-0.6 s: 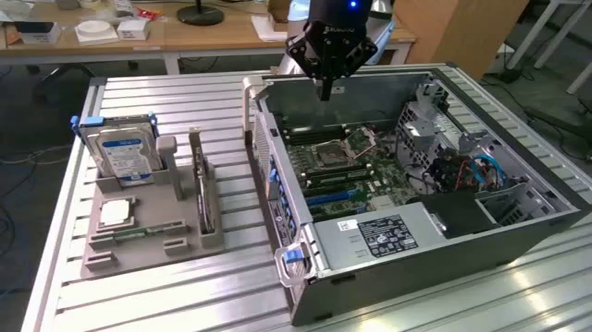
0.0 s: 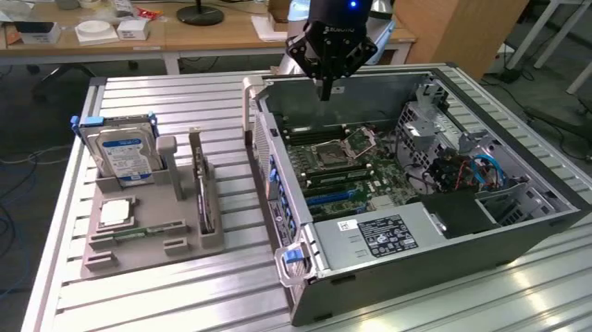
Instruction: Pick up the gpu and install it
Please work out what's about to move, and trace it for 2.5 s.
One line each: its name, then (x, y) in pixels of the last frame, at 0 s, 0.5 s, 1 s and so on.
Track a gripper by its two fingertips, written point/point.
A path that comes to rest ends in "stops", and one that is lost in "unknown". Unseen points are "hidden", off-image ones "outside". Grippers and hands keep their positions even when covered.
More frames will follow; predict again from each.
gripper: (322, 98)/(322, 98) (314, 99)/(314, 99) (305, 100)/(305, 100) (297, 100)/(297, 100) (289, 101)/(289, 101) (283, 102)/(283, 102)

